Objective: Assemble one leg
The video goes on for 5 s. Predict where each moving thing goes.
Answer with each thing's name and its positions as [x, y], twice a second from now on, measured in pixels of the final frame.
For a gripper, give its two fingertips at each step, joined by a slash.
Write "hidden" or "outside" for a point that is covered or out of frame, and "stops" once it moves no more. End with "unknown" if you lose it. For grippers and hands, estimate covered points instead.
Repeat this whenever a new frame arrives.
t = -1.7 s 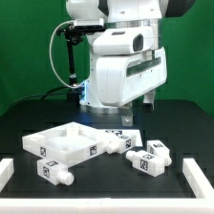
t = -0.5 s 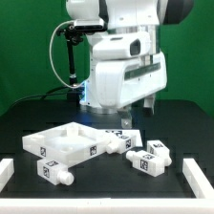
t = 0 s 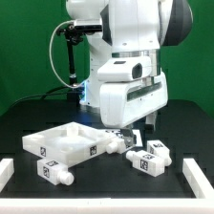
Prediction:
white table leg with tags: [146, 162] [146, 162] [146, 162] [146, 162] [147, 143] [150, 116] [154, 121] [154, 133] [153, 137] stops
gripper: [133, 143]/[148, 134] [126, 154]/[141, 144] [131, 166]/[147, 155] [137, 167]/[147, 159] [135, 150]/[142, 145] [144, 119]/[153, 116] [149, 122]/[158, 120] [148, 138]/[157, 135] [143, 137]/[157, 132] [143, 127]/[165, 120] [146, 142]/[168, 135]

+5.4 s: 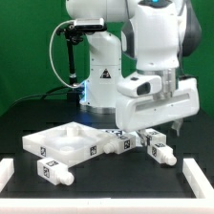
white table leg with tags: [162, 152] [162, 152] [177, 146] [185, 143] [184, 145] stops
gripper: [150, 146]/[174, 139] [155, 155]/[173, 150] [171, 148]/[182, 145] [179, 146]/[189, 143] [177, 147]/[192, 143] [155, 124]/[179, 117] [132, 117]/[157, 110] [95, 117]/[119, 109] [75, 126]/[100, 117] [38, 137]/[61, 128] [30, 146]/[54, 137]

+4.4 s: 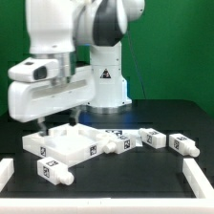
white square tabletop: [69, 143] [69, 143] [69, 143] [69, 144] [66, 142] [80, 121] [115, 143] [134, 160] [142, 171] [150, 181] [150, 182]
gripper: [47, 135]/[71, 126] [30, 146]/[53, 136] [29, 160]/[53, 150] [37, 157]/[46, 153] [40, 155]/[42, 154] [40, 125]/[42, 124] [79, 150]/[81, 150] [83, 160]/[86, 159] [96, 174]/[98, 174] [104, 185]/[106, 185] [94, 176]/[117, 177]

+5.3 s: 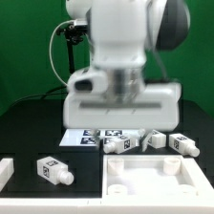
gripper: [107, 146]/[140, 146] [119, 132]/[153, 133] [146, 116]/[178, 117] [161, 115]/[189, 114] [156, 115]/[183, 115] [153, 118]/[178, 118] [149, 119]/[175, 120] [149, 120]/[174, 119] [147, 122]/[171, 119] [146, 130]/[169, 127] [146, 138]/[170, 135]

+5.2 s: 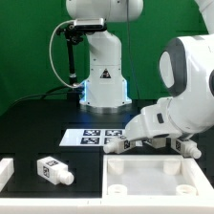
white table leg with tags: [153, 137] [152, 137] [150, 122] [149, 106] [151, 103] [151, 104] [148, 110] [136, 119] [188, 129] [183, 137] [183, 155]
gripper: [146, 139]/[169, 136] [150, 139]/[164, 137] [148, 122]/[159, 121] [148, 110]/[161, 109] [152, 100]/[166, 97] [142, 100]/[158, 97] [139, 100]/[156, 99] [129, 109]/[146, 110] [177, 118]/[195, 117] [173, 123]/[191, 121] [174, 144]/[191, 143]

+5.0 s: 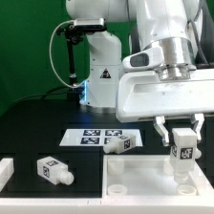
white table leg with tags: [183, 155] [191, 167] [187, 172] [186, 173] [186, 173] [186, 173] [186, 173] [184, 172] [185, 172] [186, 173] [188, 173]
gripper: [174, 144]/[191, 143] [181, 156]/[199, 155] [177, 163]/[194, 162] [169, 165]/[200, 163] [176, 156]/outside [173, 154]/[212, 149] [167, 166]/[208, 162] [168, 166]/[199, 164] [177, 165]/[195, 167] [177, 163]/[186, 169] [175, 161]/[206, 170]

